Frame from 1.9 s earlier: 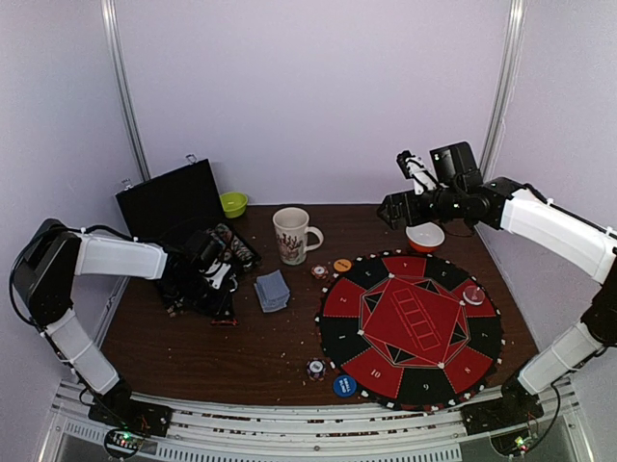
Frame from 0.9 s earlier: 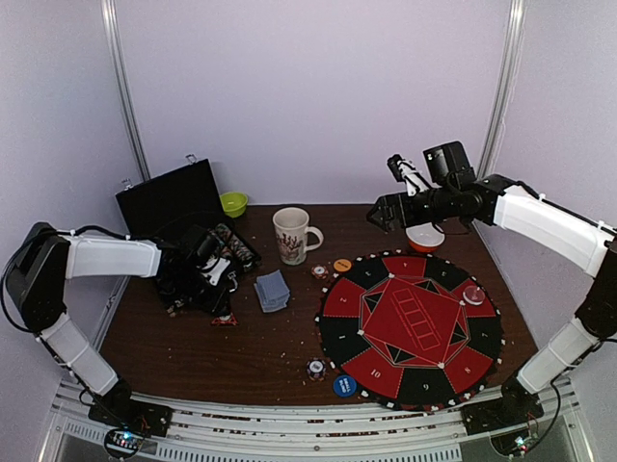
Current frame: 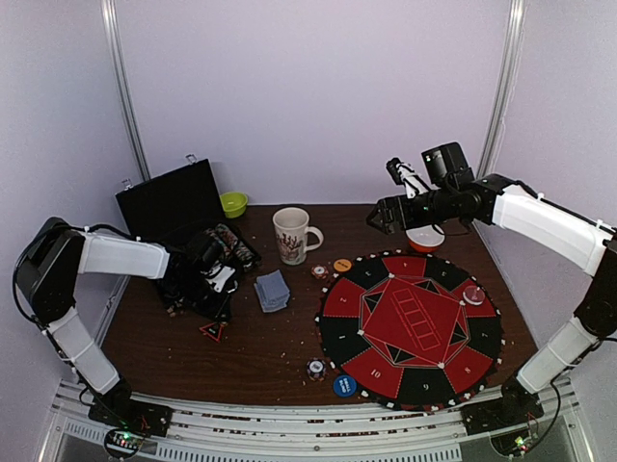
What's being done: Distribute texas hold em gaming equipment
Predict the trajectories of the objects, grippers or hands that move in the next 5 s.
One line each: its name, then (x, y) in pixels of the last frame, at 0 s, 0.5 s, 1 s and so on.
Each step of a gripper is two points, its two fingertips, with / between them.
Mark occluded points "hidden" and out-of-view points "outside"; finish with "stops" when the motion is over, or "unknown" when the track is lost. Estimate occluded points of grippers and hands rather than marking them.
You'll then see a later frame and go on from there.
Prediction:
red and white poker chip: hidden hidden hidden hidden (267, 212) (319, 215) (327, 262) (323, 264) stops
left gripper: (228, 321)/(217, 321) (239, 279)/(232, 283) (251, 245)/(246, 251) (263, 224)/(260, 230) (276, 203)/(273, 208) (273, 210)/(270, 214) (228, 226)/(223, 244) (218, 234)/(211, 252) (213, 237)/(206, 255) stops
right gripper: (366, 220)/(388, 235) (353, 217)/(378, 233) (333, 216)/(356, 230) (302, 216)/(315, 226) (270, 217)/(274, 223) (321, 220)/(322, 224) (328, 264)/(329, 268) (321, 265)/(324, 270) stops

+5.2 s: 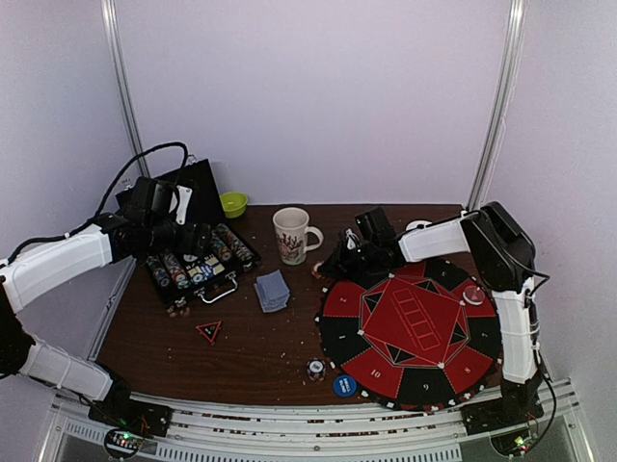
red and white poker chip: (320, 268) (316, 270) (310, 279) (300, 310) (296, 319) (295, 318) (293, 306) (289, 296) stops
red and white poker chip: (319, 270) (319, 271) (316, 277) (305, 298) (301, 307) hidden hidden (294, 289) stops
red and white poker chip: (319, 271) (319, 271) (317, 274) (309, 288) (305, 298) hidden hidden hidden (306, 291) stops
black and white poker chip: (319, 273) (319, 273) (318, 274) (312, 281) (310, 286) hidden hidden hidden (308, 283) stops
left gripper: (210, 237)/(203, 255) (209, 238)/(202, 256) (208, 239)/(202, 257) (208, 239)/(201, 258) (207, 245)/(200, 263) (208, 260)/(198, 278) (209, 271)/(198, 290) (210, 272)/(198, 291) (210, 275)/(199, 293) (256, 277)/(242, 288) (294, 275)/(264, 279)
right gripper: (318, 269)/(322, 272) (318, 266)/(325, 273) (318, 262)/(331, 272) (325, 251)/(341, 263) (327, 255)/(344, 263) (290, 313)/(309, 328) (293, 305)/(312, 319) (300, 286)/(317, 299) (333, 241)/(346, 256) (366, 246)/(379, 261) (375, 258)/(389, 273)

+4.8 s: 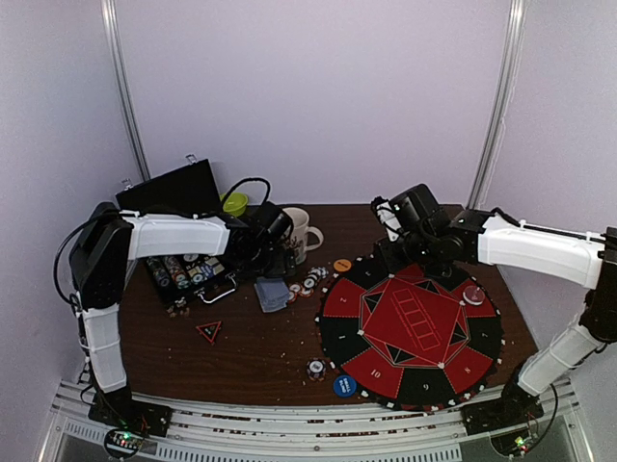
deck of blue-backed cards: (272, 291) (272, 291) (273, 292) (268, 294) (264, 295) (263, 295) (259, 295) (258, 301) (279, 268) (284, 263) (285, 261)
left gripper: (293, 273)/(266, 278) (297, 279)/(258, 281) (293, 291)/(254, 292) (285, 297)/(251, 297) (275, 303)/(248, 299) (275, 307)/(249, 297) (271, 298)/(246, 291) (268, 305)/(247, 296) (290, 255)/(271, 280) (295, 247)/(276, 279) (298, 245)/(278, 277)
right gripper: (375, 257)/(389, 272) (375, 259)/(389, 275) (376, 260)/(390, 277) (376, 261)/(390, 277) (377, 262)/(391, 278) (376, 260)/(391, 276) (377, 260)/(391, 276) (369, 255)/(385, 273) (330, 243)/(341, 254) (292, 255)/(299, 262) (271, 261)/(280, 273)

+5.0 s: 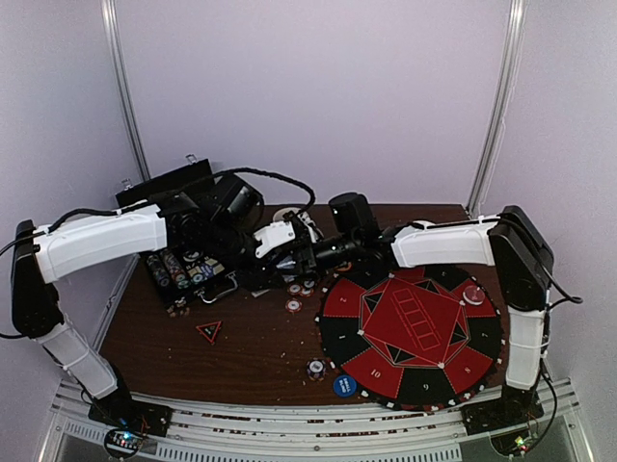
left gripper: (298, 244)/(279, 276) (295, 253)/(276, 286) (292, 253)/(272, 288) (296, 249)/(275, 283) stops
right gripper: (272, 261)/(281, 272) (267, 264)/(273, 274) (274, 258)/(278, 266) (277, 258)/(280, 265) (278, 258)/(281, 266) (285, 257)/(288, 264) (292, 256)/(295, 262) (299, 255)/(302, 260) (298, 254)/(302, 260) (302, 256)/(305, 262) (308, 256)/(310, 260)

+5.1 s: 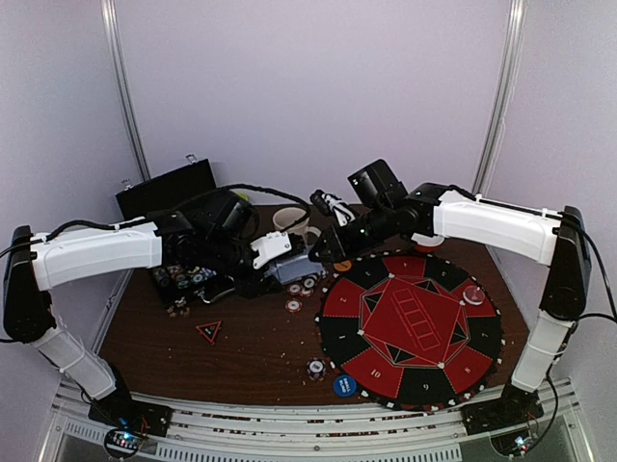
deck of blue-backed cards: (288, 269) (289, 269) (289, 269) (288, 265) (285, 256) (279, 245) (276, 243) (275, 243) (276, 248) stops
blue-backed playing card: (299, 266) (307, 249) (315, 232) (341, 204) (368, 208) (379, 241) (359, 239) (358, 245) stops
left gripper: (302, 247)/(279, 285) (302, 248)/(278, 285) (303, 249)/(278, 286) (301, 246)/(277, 283) (295, 235)/(274, 274) (287, 225)/(269, 264) (283, 221)/(266, 262) (283, 221)/(265, 262) (283, 227)/(267, 267) stops
right gripper: (308, 256)/(310, 260) (318, 239)/(320, 243) (328, 222)/(329, 226) (354, 198)/(355, 202) (379, 204)/(381, 207) (388, 238)/(390, 241) (361, 237)/(364, 242) (361, 231)/(375, 249) (304, 206)/(312, 215) (279, 228)/(284, 236) (279, 240)/(284, 246)

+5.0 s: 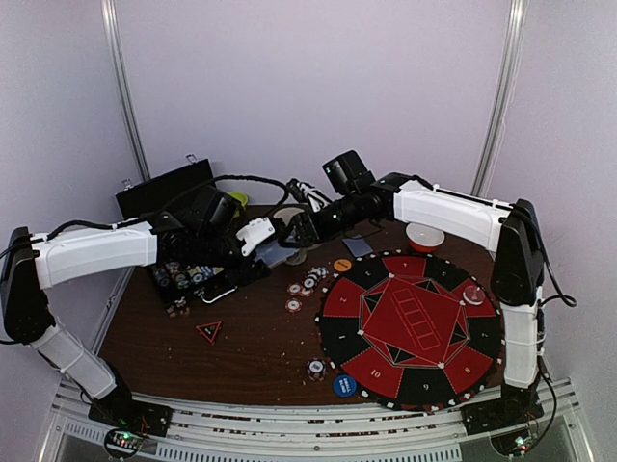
blue-backed playing card: (278, 250) (281, 250) (285, 248) (288, 245) (291, 240) (306, 212) (325, 272) (290, 338) (275, 361) stops
right gripper: (279, 240)/(283, 246) (285, 240)/(289, 245) (290, 239)/(293, 243) (295, 237)/(297, 240) (297, 229)/(299, 233) (316, 204)/(318, 208) (336, 263)/(338, 267) (298, 329)/(301, 333) (277, 349)/(292, 350) (309, 249)/(320, 254) (282, 240)/(287, 245)

